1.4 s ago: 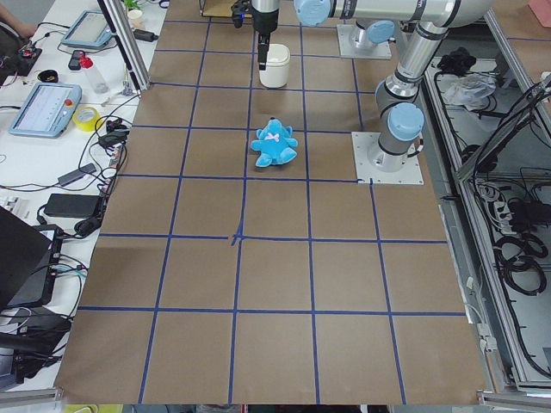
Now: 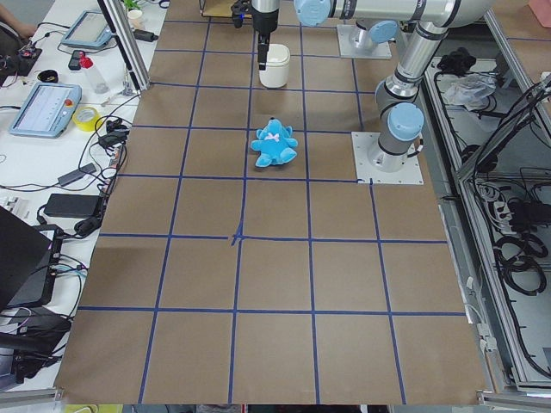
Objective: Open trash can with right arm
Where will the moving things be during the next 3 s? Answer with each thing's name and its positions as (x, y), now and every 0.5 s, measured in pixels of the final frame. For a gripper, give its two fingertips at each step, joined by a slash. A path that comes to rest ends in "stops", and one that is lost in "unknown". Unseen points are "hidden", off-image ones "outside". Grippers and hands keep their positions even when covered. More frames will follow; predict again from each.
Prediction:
right gripper: outside (276, 16)/(276, 15) (277, 24)/(277, 22) (277, 37)/(277, 35) (277, 49)/(277, 47) outside outside

